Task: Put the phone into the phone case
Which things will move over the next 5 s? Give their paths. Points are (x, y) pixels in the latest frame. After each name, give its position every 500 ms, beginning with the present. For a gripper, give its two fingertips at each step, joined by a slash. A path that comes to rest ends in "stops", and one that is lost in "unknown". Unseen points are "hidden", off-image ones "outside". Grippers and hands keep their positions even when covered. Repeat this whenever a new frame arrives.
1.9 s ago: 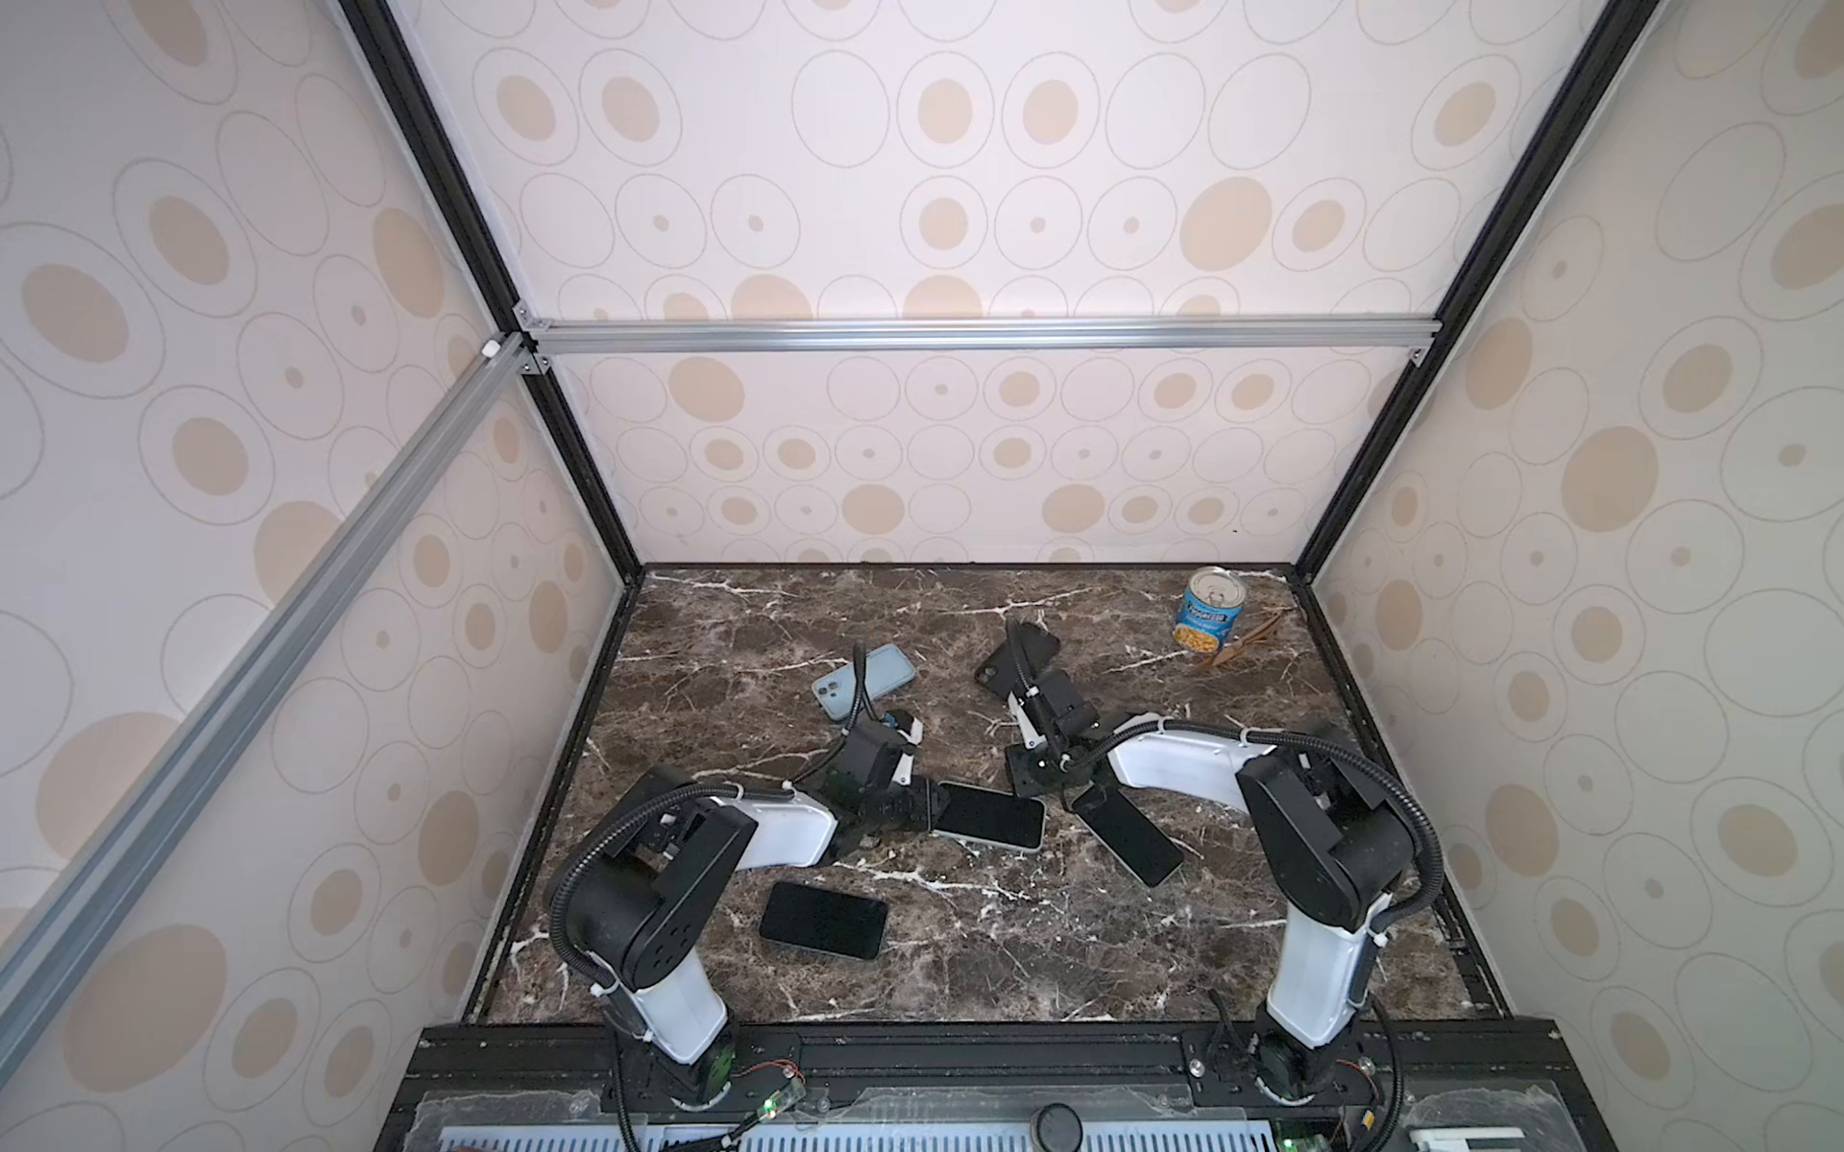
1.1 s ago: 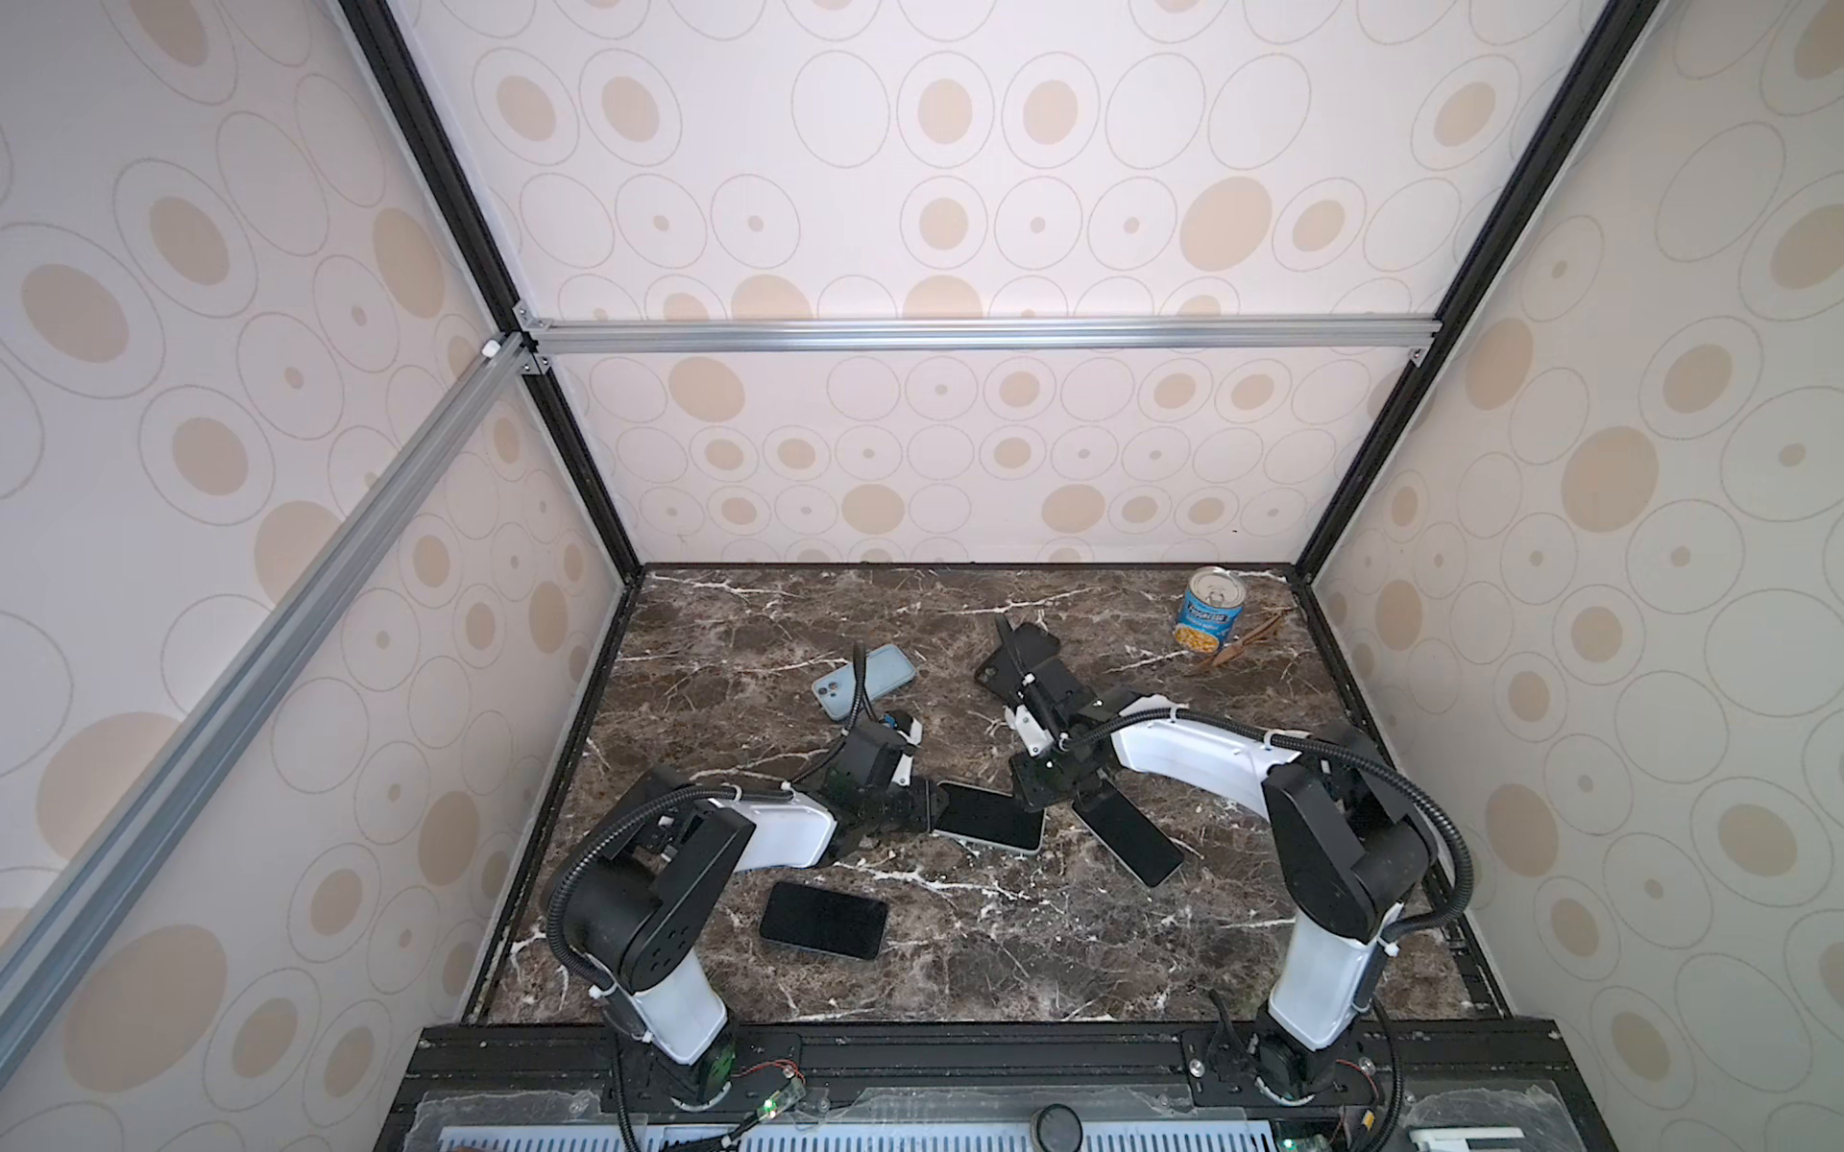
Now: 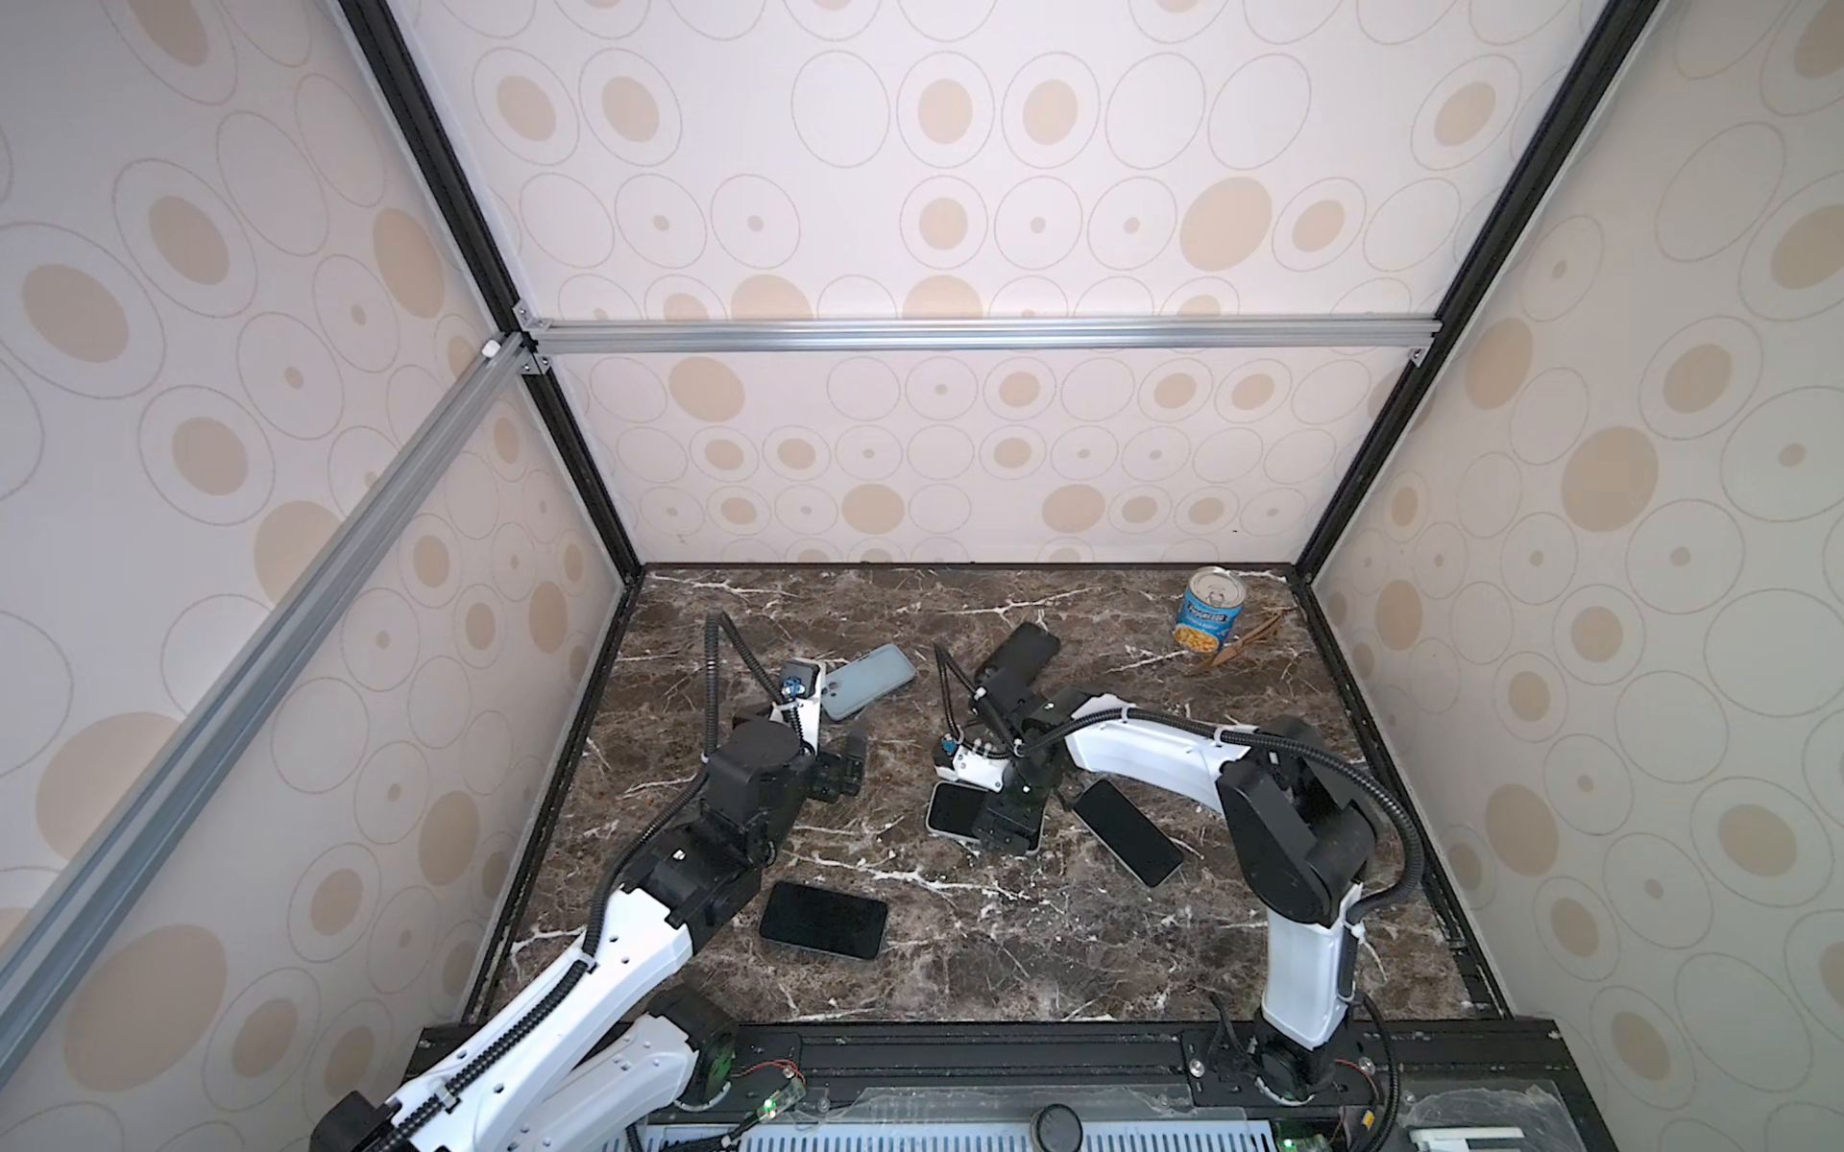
phone in white case: (985, 815) (985, 815) (991, 796) (1011, 765) (1034, 746) (1054, 732) (1075, 719) (1081, 717) (1085, 717) (1089, 717) (1112, 726)
robot's right gripper: (988, 847)/(1010, 789) (991, 848)/(1011, 791) (990, 832)/(1016, 783) (1007, 786)/(1044, 753) (1026, 763)/(1069, 740) (1048, 742)/(1094, 728) (1054, 731)/(1100, 722) (1060, 724)/(1105, 721) (1054, 729)/(1105, 722) (1064, 732)/(1113, 729) (1074, 735)/(1127, 740)

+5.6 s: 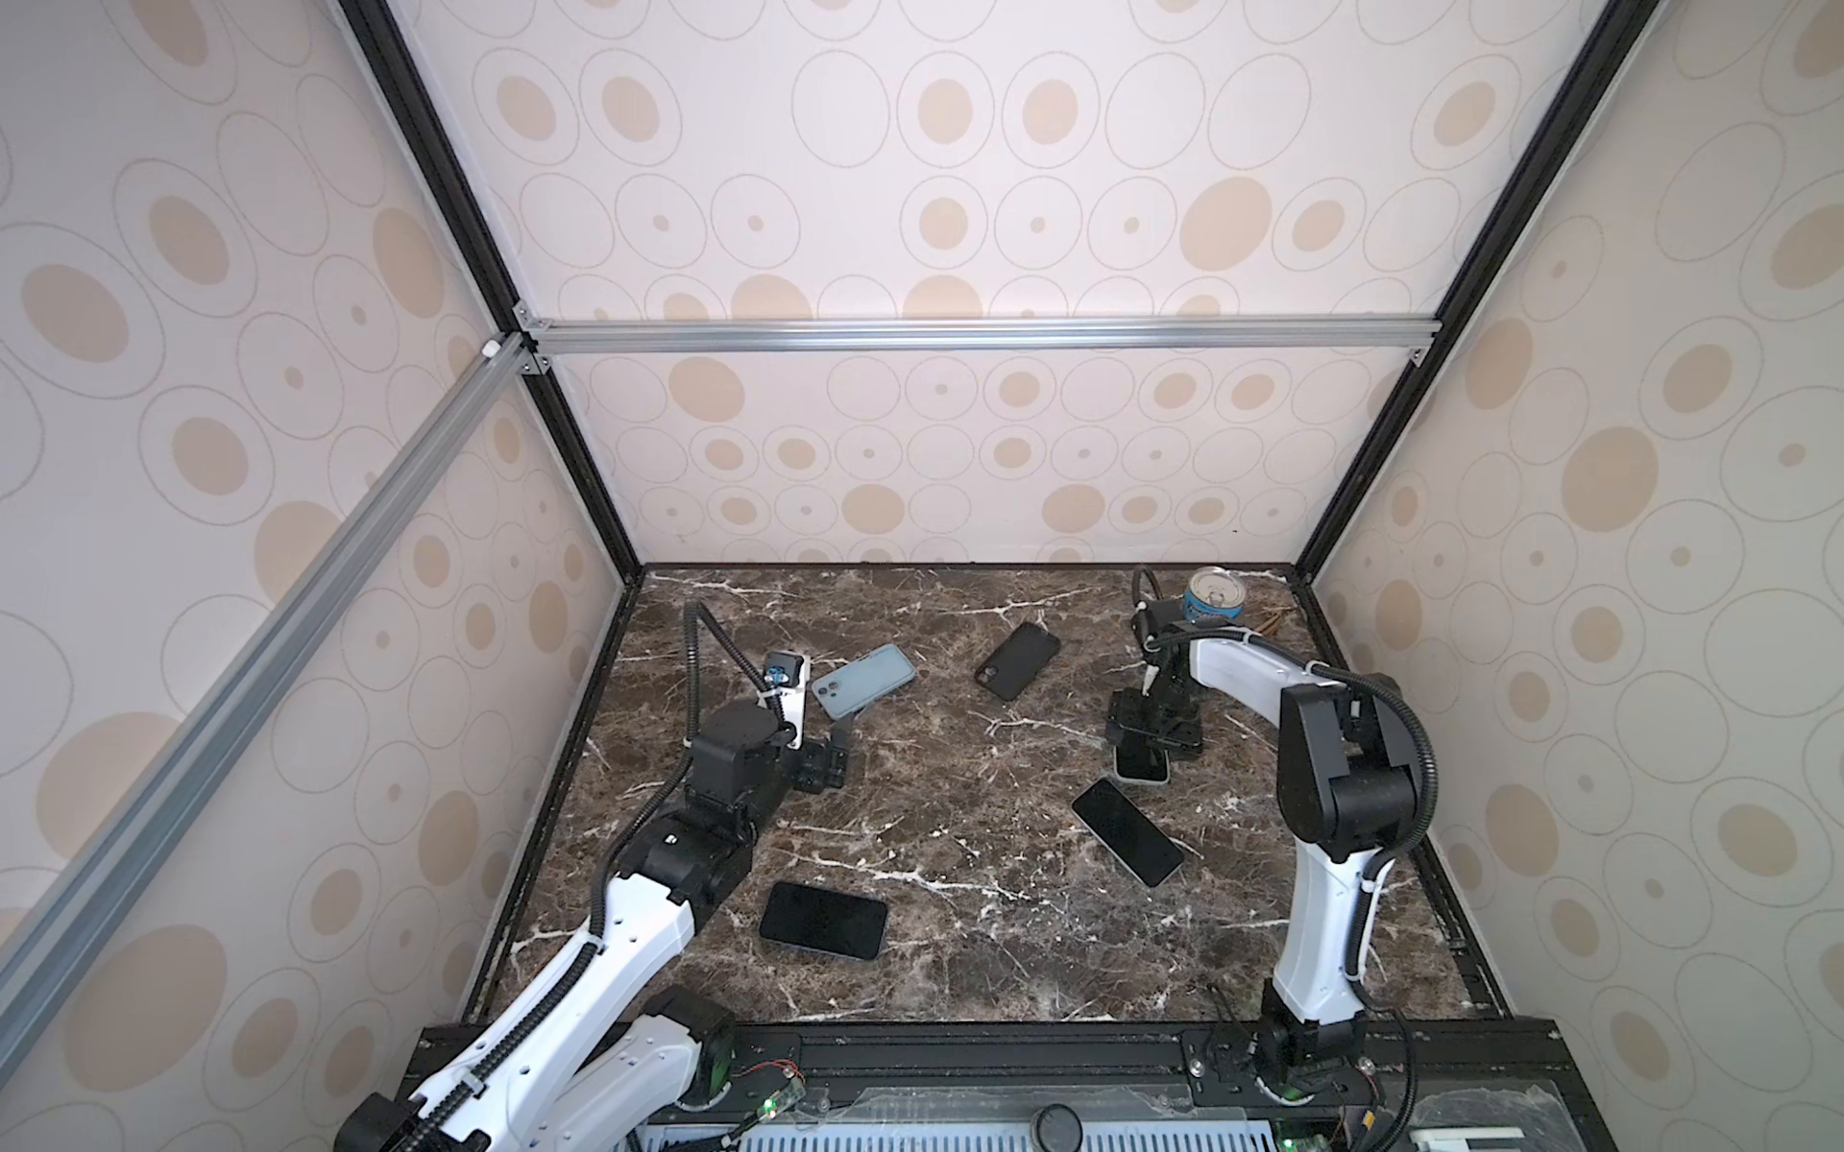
black phone with silver edge: (1129, 832) (1129, 832) (1129, 832) (1129, 832) (1126, 832) (1117, 832) (1109, 832) (1100, 832) (1091, 832) (1065, 826) (1034, 818)
robot's left gripper: (776, 702)/(847, 715) (776, 702)/(847, 715) (780, 702)/(850, 716) (845, 742)/(901, 756) (870, 767)/(922, 777) (870, 767)/(921, 777) (869, 767)/(919, 777) (869, 765)/(919, 774) (884, 748)/(932, 757) (943, 755)/(984, 758) (958, 775)/(993, 774)
robot's right gripper: (1112, 745)/(1165, 759) (1131, 753)/(1189, 770) (1129, 748)/(1197, 763) (1119, 815)/(1187, 827) (1101, 829)/(1167, 830) (1077, 846)/(1141, 838) (1077, 852)/(1133, 841) (1079, 851)/(1126, 841) (1070, 851)/(1116, 841) (1053, 839)/(1098, 826) (1015, 840)/(1055, 818)

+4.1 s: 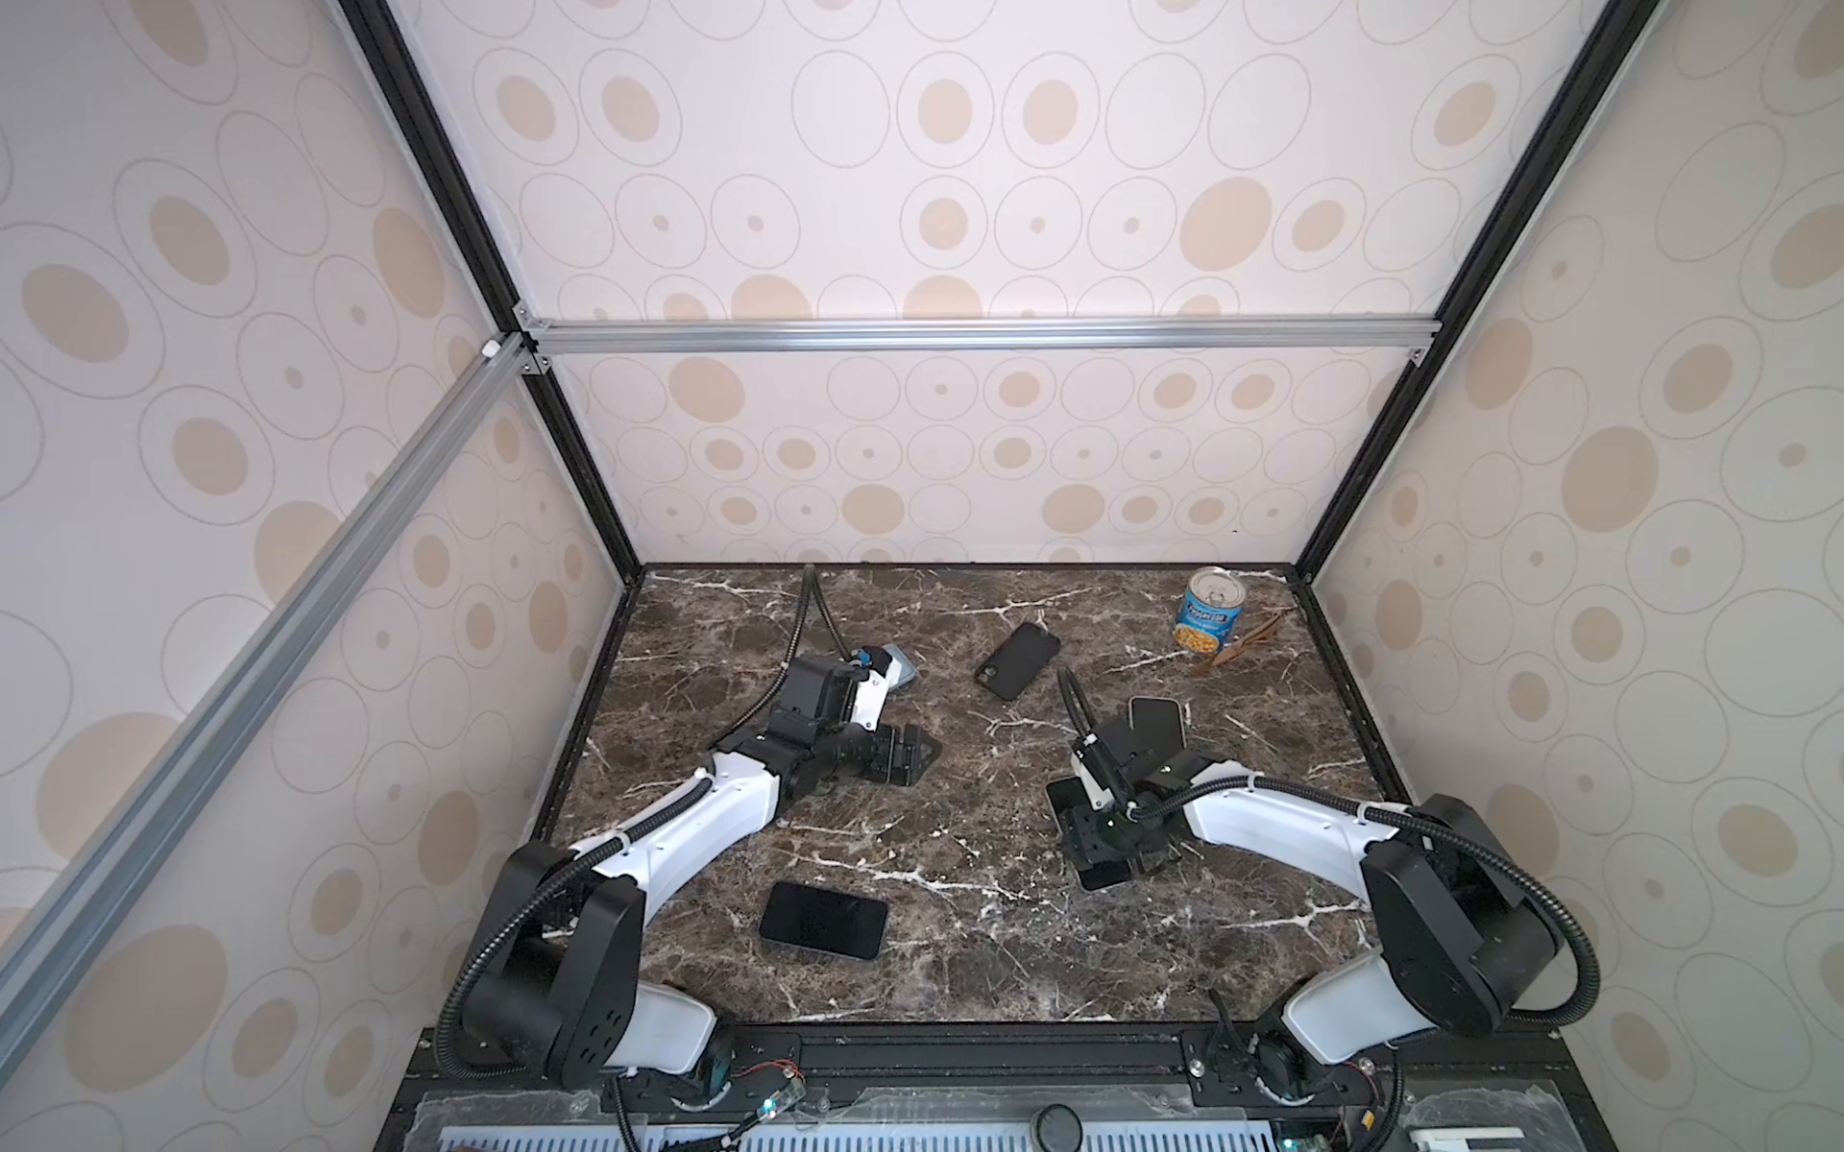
black phone with silver edge: (1089, 832) (1059, 824) (1026, 815) (1005, 811) (996, 802) (969, 738) (949, 693) (938, 683) (950, 675) (974, 670) (991, 681)
robot's left gripper: (893, 741)/(940, 749) (947, 767)/(987, 768) (961, 776)/(992, 776) (981, 786)/(987, 785) (986, 779)/(989, 779) (943, 712)/(944, 712) (907, 687)/(907, 689) (896, 683)/(896, 685) (883, 671)/(882, 685) (843, 638)/(862, 636) (843, 638)/(870, 632)
robot's right gripper: (1068, 848)/(1113, 837) (1049, 839)/(1092, 825) (1004, 837)/(1043, 813) (991, 838)/(1029, 810) (987, 832)/(1034, 800) (974, 756)/(1033, 722) (989, 715)/(1013, 697) (964, 706)/(966, 699) (955, 705)/(956, 702) (1001, 687)/(1003, 685) (1032, 694)/(1035, 692)

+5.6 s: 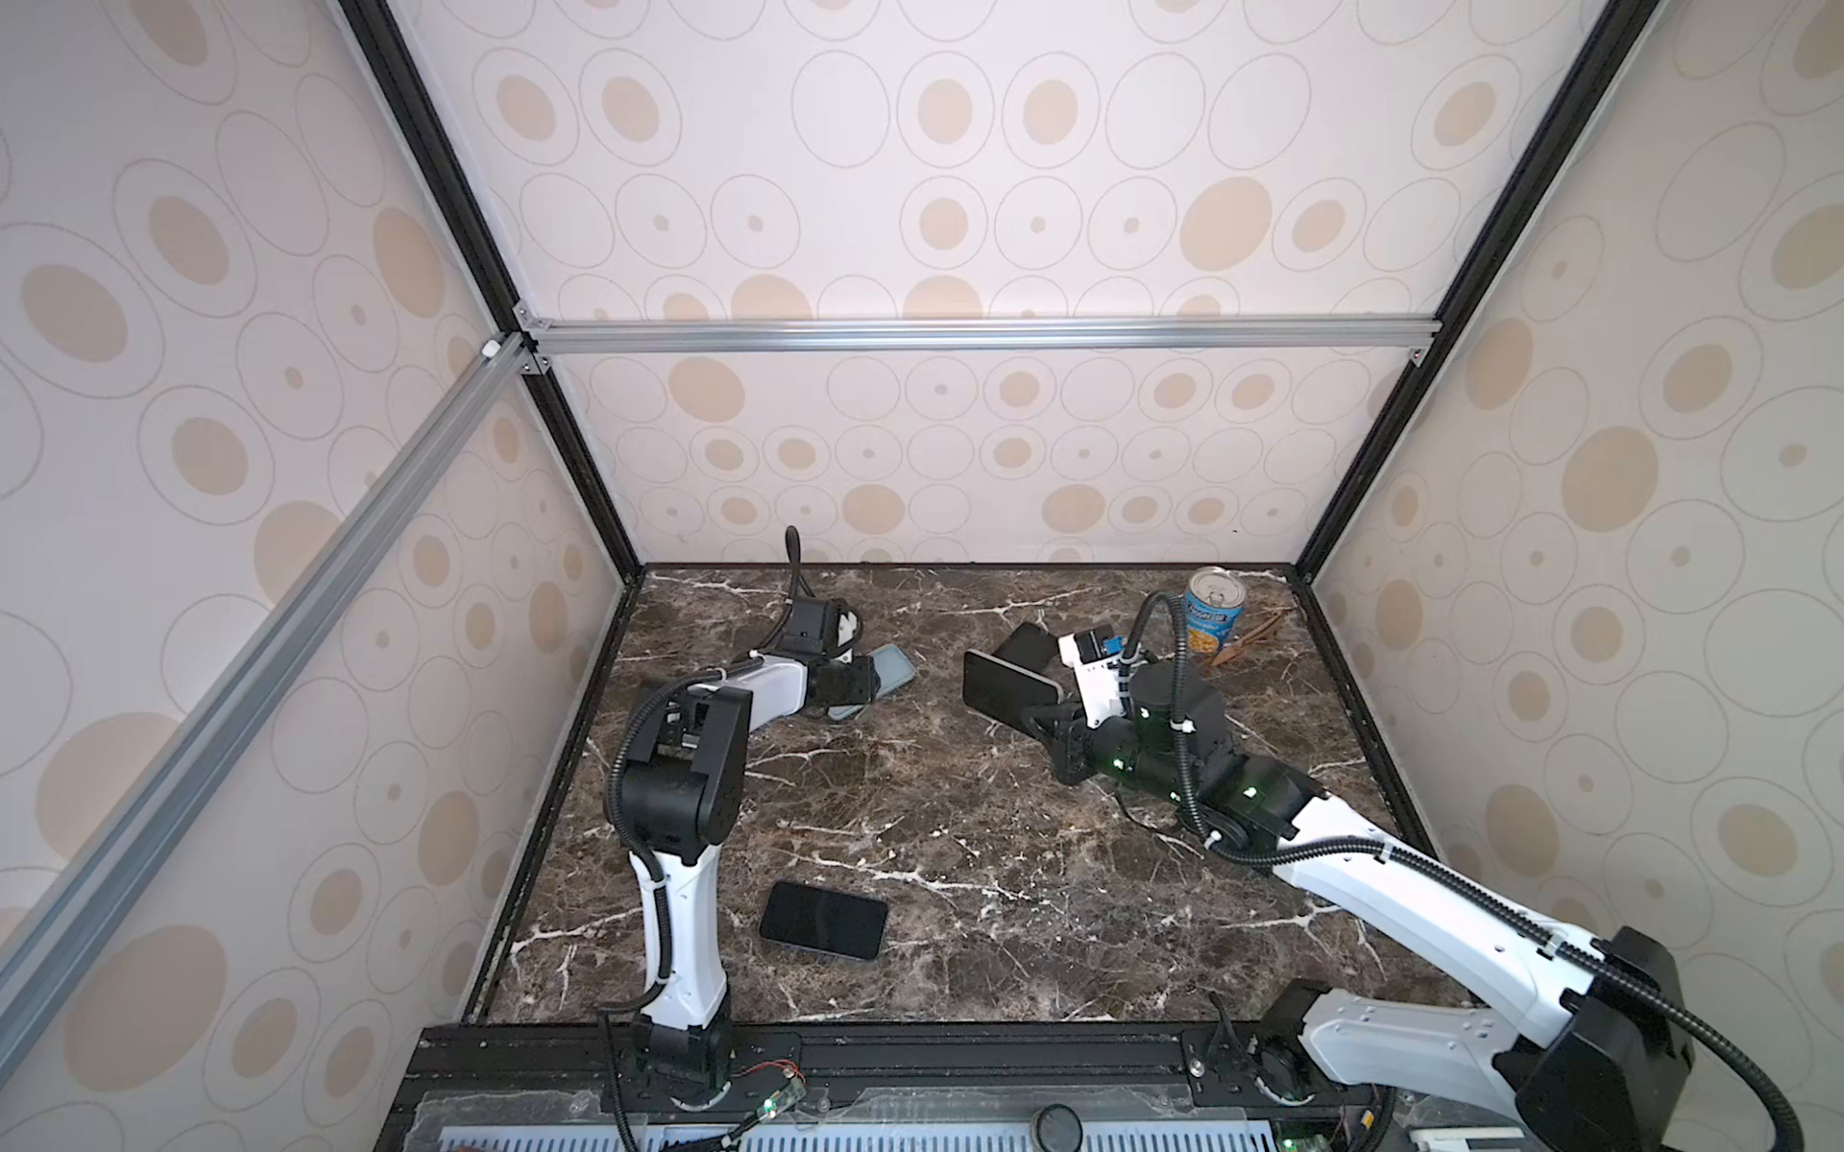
black phone with silver edge: (1011, 694) (1006, 699) (1012, 693) (1026, 694) (1045, 696) (1065, 697) (1044, 702) (1021, 737) (1016, 761) (1014, 780) (1021, 781)
light blue phone case: (864, 680) (864, 680) (881, 700) (921, 733) (954, 776) (971, 802) stops
robot's left gripper: (854, 683)/(880, 680) (862, 680)/(886, 678) (904, 691)/(926, 694) (957, 729)/(970, 734) (992, 787)/(995, 789) (979, 814)/(998, 829) (934, 817)/(957, 825) (907, 813)/(930, 814) (910, 821)/(932, 821) (911, 820)/(930, 818) (913, 807)/(932, 805)
robot's right gripper: (1025, 712)/(1028, 711) (1018, 718)/(1021, 717) (1024, 713)/(1027, 712) (1039, 711)/(1042, 709) (1062, 715)/(1066, 713) (1077, 723)/(1080, 722) (1053, 706)/(1057, 705) (1009, 750)/(1013, 749) (1011, 764)/(1015, 764) (1010, 790)/(1013, 789) (1016, 789)/(1019, 789)

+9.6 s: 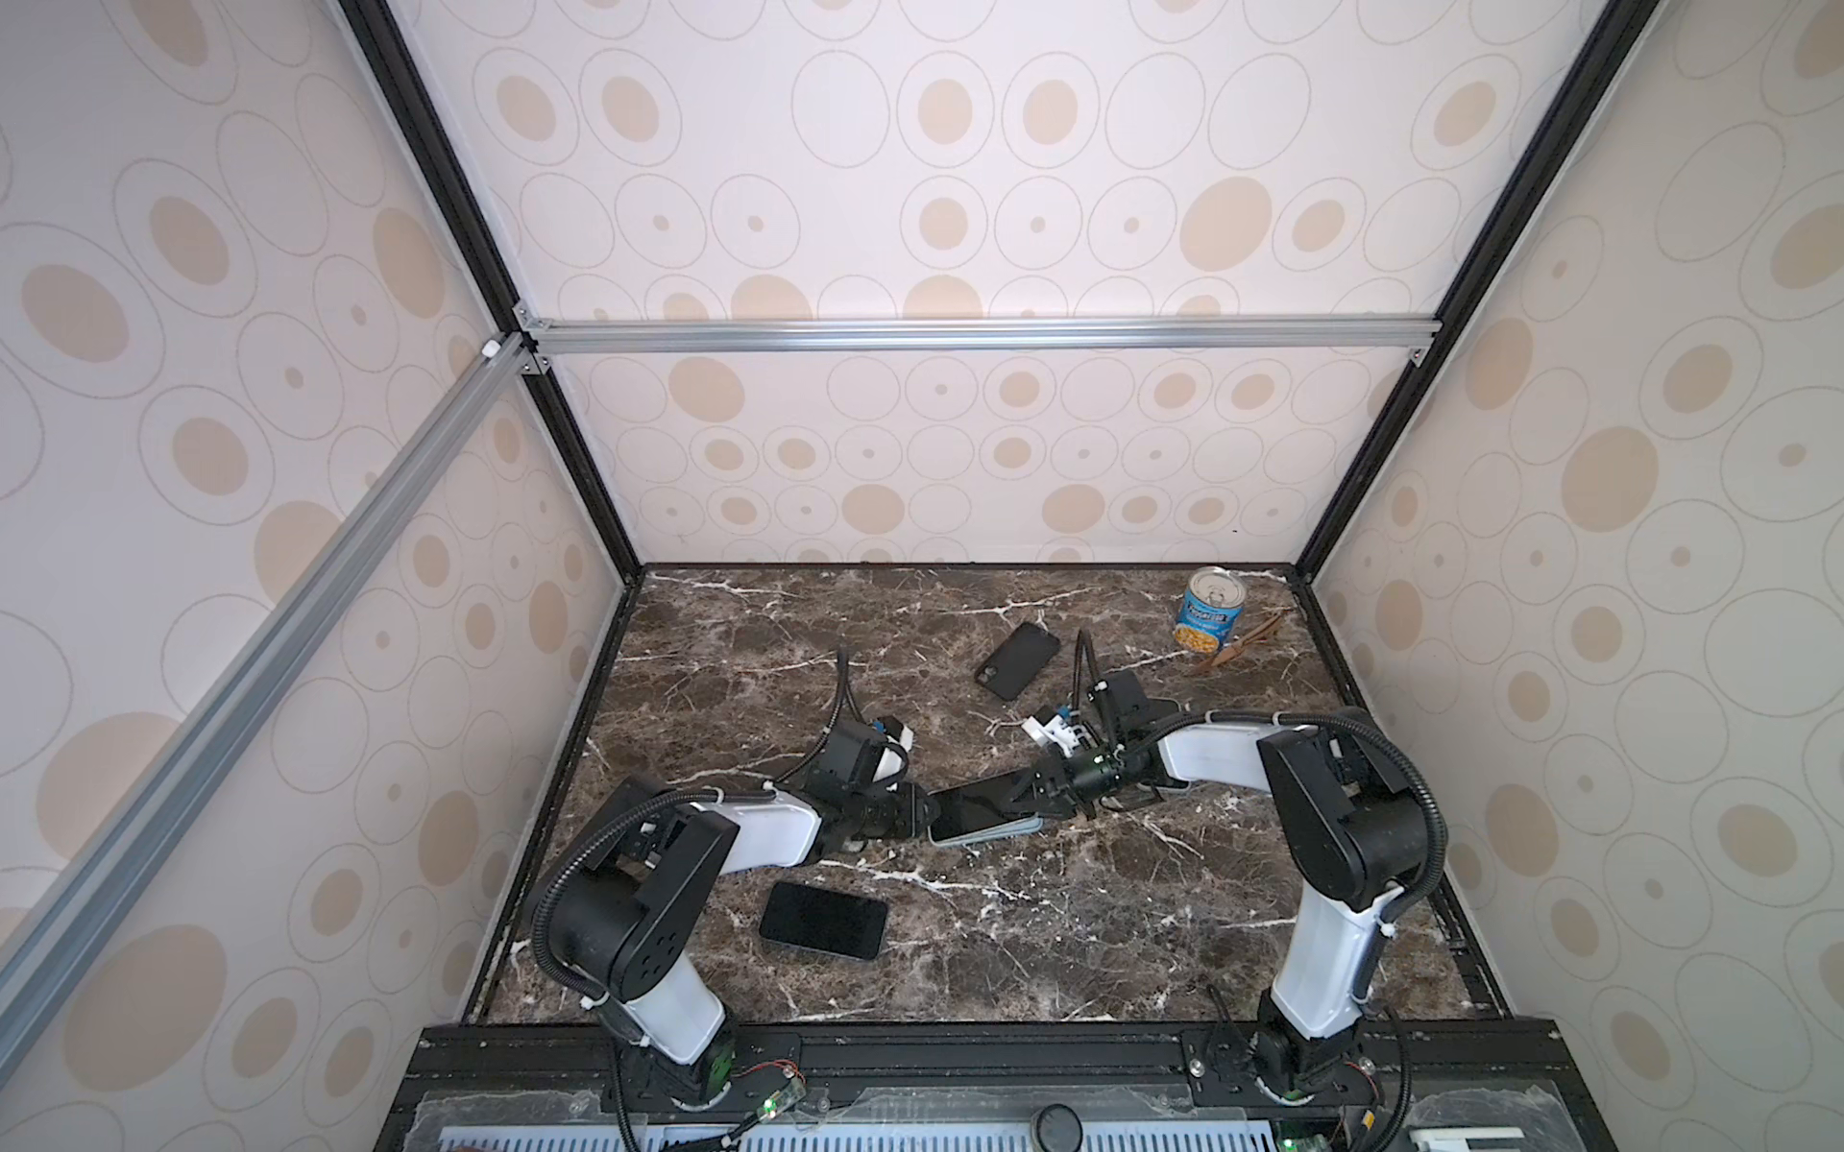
robot's right gripper: (1005, 810)/(1007, 811) (1010, 810)/(1018, 814) (1015, 807)/(1030, 813) (1010, 807)/(1024, 811) (1010, 809)/(1026, 813) (1020, 812)/(1046, 815) (1023, 808)/(1050, 809) (1031, 816)/(1048, 816) stops

